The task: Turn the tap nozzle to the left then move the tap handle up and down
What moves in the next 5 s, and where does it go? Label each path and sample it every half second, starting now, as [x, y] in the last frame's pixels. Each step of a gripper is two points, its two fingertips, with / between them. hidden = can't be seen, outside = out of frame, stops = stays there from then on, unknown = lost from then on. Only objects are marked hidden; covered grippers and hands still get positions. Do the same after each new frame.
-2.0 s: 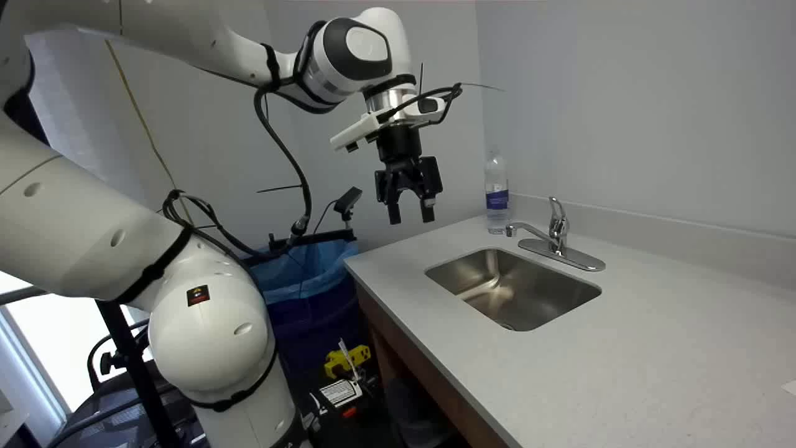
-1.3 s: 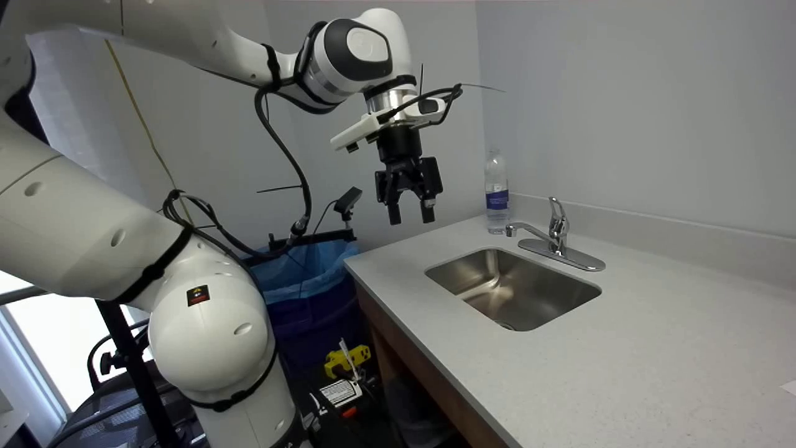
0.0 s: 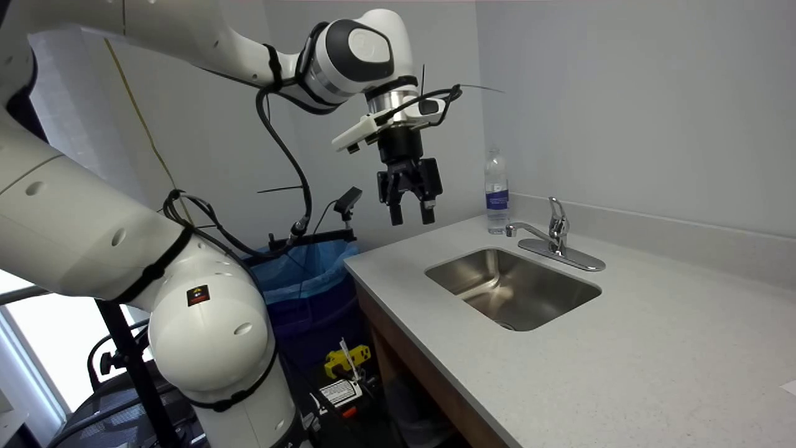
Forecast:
gripper: [429, 222]/[400, 224] [429, 222]/[400, 224] [429, 222]/[400, 224] [430, 222]/[401, 224] [448, 212]/[417, 213] [490, 197]/[455, 197] [537, 204]/[500, 202] [571, 214]/[530, 212] [586, 231]/[545, 227] [587, 244]/[547, 239] [570, 237]/[532, 234]

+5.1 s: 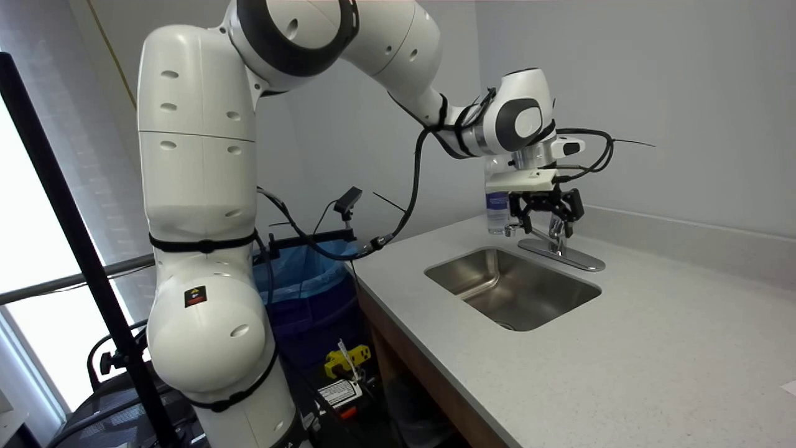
chrome tap nozzle: [526, 230] [520, 227] [514, 224] stops
gripper: [567, 235]/[530, 232] [559, 234]/[523, 231] [529, 228]/[497, 225] [509, 220]/[479, 218] [506, 216]/[477, 214] [505, 209]/[478, 209] [500, 192]/[475, 193] [503, 184]/[478, 185] [537, 172]/[508, 174] [571, 163]/[538, 168] [559, 173]/[527, 177]

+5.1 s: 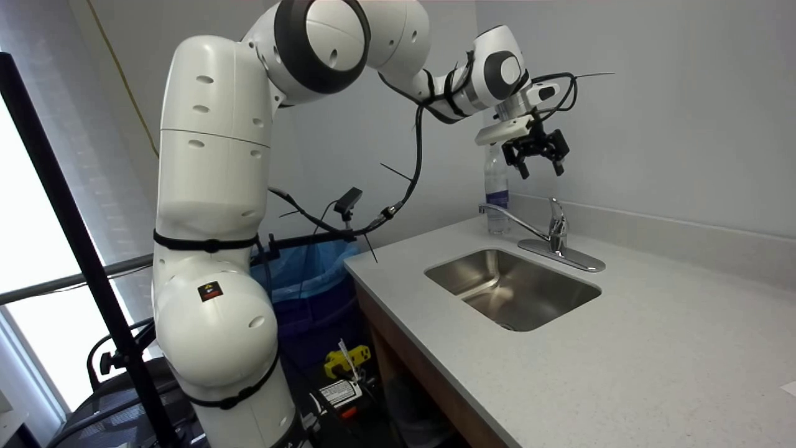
gripper: [560, 173]/[528, 177] [561, 170]/[529, 174] [558, 184]/[527, 186] [542, 197]/[512, 199] [543, 196]/[514, 198] [557, 190]/[527, 192] [559, 199]/[528, 201] [553, 210]/[522, 211] [545, 214]/[513, 217] [547, 214]/[514, 219] [556, 207]/[524, 215]

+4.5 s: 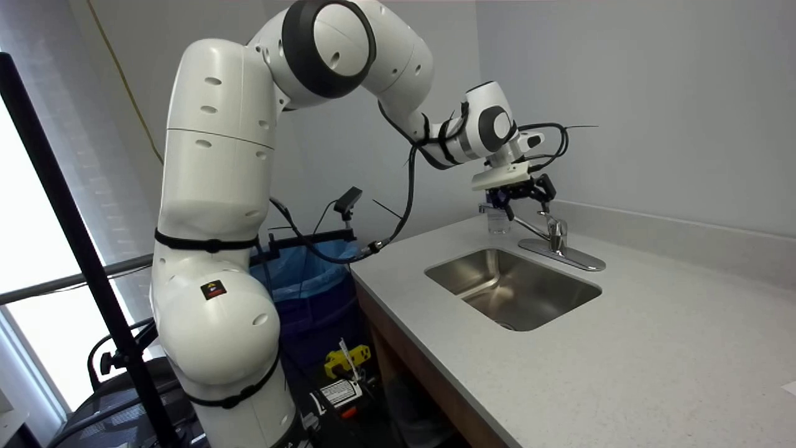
gripper: [546, 214]/[513, 219] [556, 208]/[523, 215] [560, 200]/[529, 210] [555, 195]/[538, 200] [560, 202]/[559, 202] [552, 211]/[552, 211] [541, 213]/[541, 213] [539, 213]/[538, 213] [545, 211]/[545, 211] [554, 198]/[554, 198] [551, 168]/[551, 168]

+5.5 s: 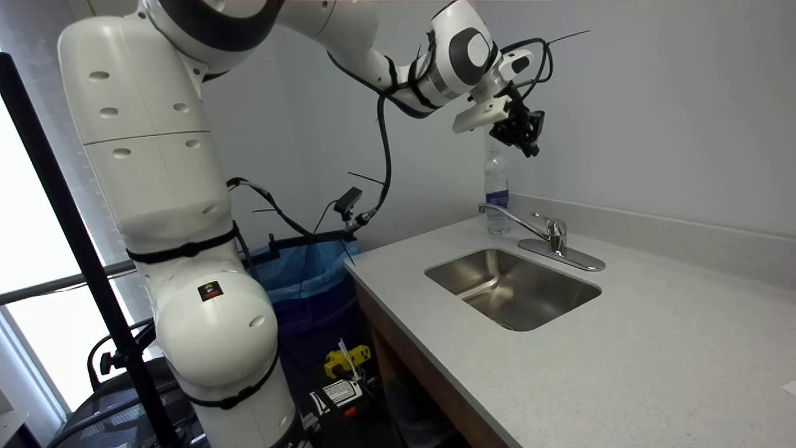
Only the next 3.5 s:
gripper: [536, 153]/[531, 154] [539, 132]/[513, 136] [536, 127]/[500, 132] stops

